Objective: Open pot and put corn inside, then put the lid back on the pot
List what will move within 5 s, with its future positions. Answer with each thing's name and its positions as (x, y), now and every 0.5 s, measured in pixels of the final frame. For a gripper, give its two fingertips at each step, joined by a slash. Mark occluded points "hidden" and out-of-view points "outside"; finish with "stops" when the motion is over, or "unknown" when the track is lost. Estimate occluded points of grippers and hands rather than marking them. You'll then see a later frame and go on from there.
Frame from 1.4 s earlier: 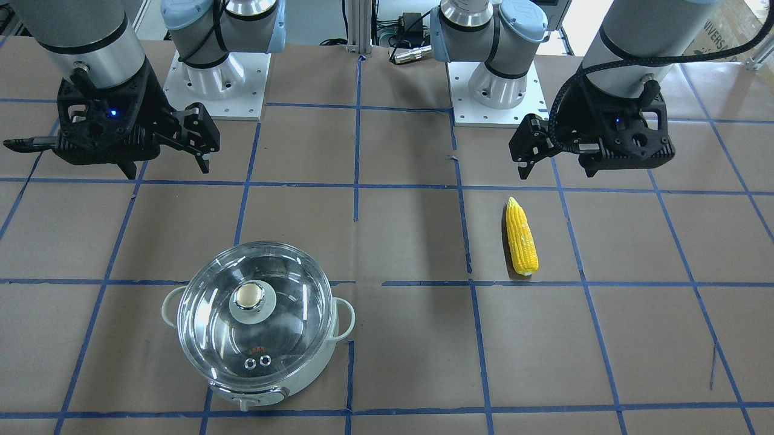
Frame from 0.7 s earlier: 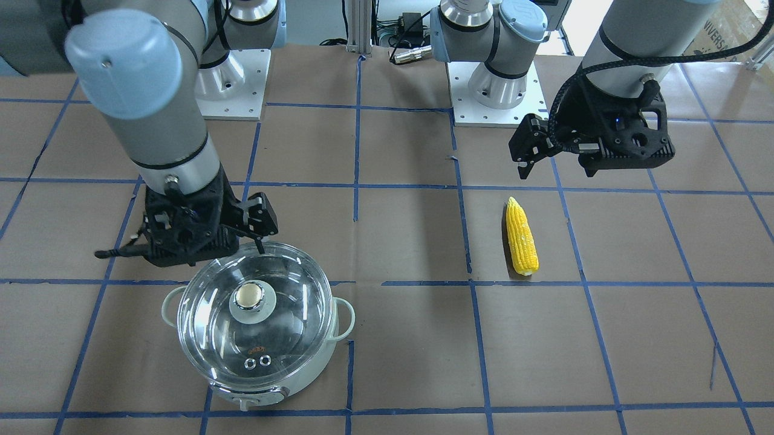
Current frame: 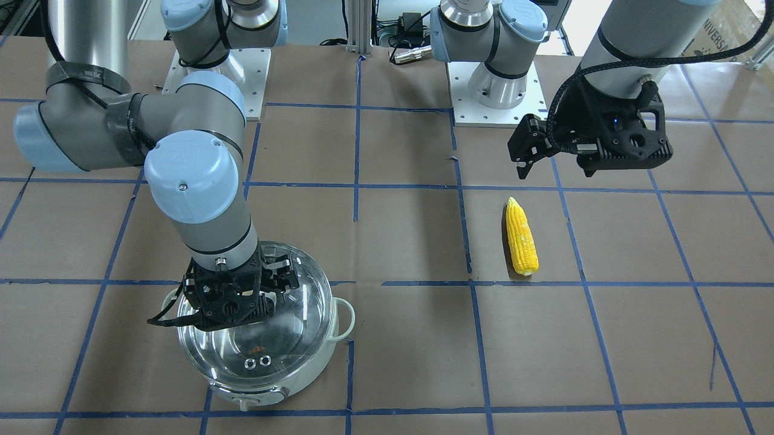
glass pot lid with knob: (254, 314) (252, 311) (250, 308) (241, 290) (211, 230) (183, 174) (183, 166) (184, 160) (182, 160) (178, 160) (175, 160)
yellow corn cob: (521, 237) (521, 237) (521, 237) (521, 237) (521, 237) (521, 237) (521, 237) (521, 237) (486, 247) (432, 265) (374, 282)
robot's left gripper: (583, 174)/(522, 176) (583, 174)/(522, 176) (583, 174)/(522, 176) (583, 174)/(522, 176) (571, 193)/(514, 193) (565, 230)/(516, 232) (548, 242)/(506, 243) (535, 251)/(502, 250) (518, 250)/(503, 250) (462, 267)/(450, 267) (366, 287)/(352, 286)
robot's right gripper: (280, 302)/(227, 313) (272, 301)/(234, 309) (268, 298)/(236, 305) (256, 274)/(222, 281) (228, 192)/(191, 198) (193, 155)/(158, 159) (194, 143)/(159, 146) (195, 144)/(160, 146) (194, 145)/(159, 147) (189, 146)/(154, 148) (186, 143)/(152, 145)

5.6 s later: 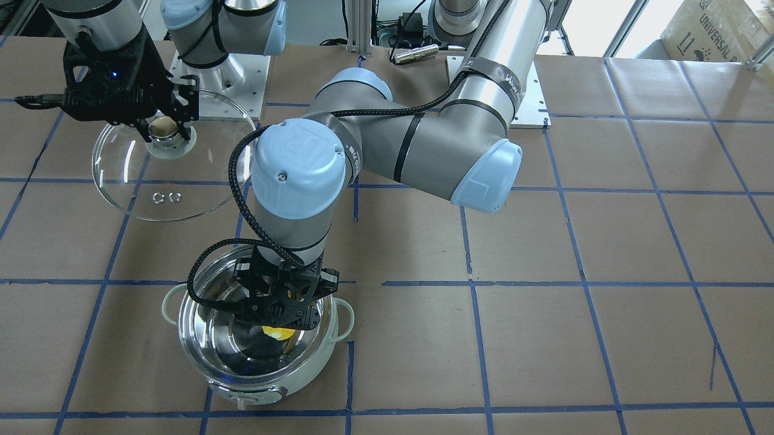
glass pot lid with knob: (177, 156) (175, 156) (176, 161) (202, 214) (227, 266) (247, 305) (255, 317) (255, 313) stops
yellow corn cob: (279, 304) (277, 315) (274, 325) (266, 324) (257, 323) stops
robot's left gripper: (287, 309)/(272, 307) (282, 324)/(267, 323) (302, 331)/(258, 327) (348, 332)/(286, 326) (448, 297)/(387, 291) (543, 218)/(483, 219) (569, 193)/(508, 194) stops
robot's right gripper: (184, 140)/(150, 142) (179, 142)/(146, 143) (183, 143)/(150, 145) (187, 159)/(153, 161) (228, 235)/(193, 242) (262, 302)/(229, 311) (268, 308)/(236, 317) (267, 299)/(235, 308) stops

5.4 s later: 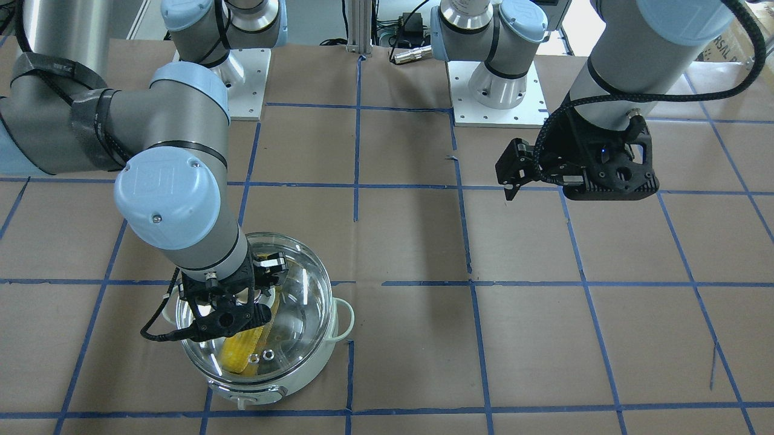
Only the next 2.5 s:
robot's right gripper: (266, 294)/(235, 303) (266, 305)/(231, 314) (274, 297)/(214, 312) (254, 237)/(190, 249) (246, 187)/(180, 197) (247, 178)/(184, 187)

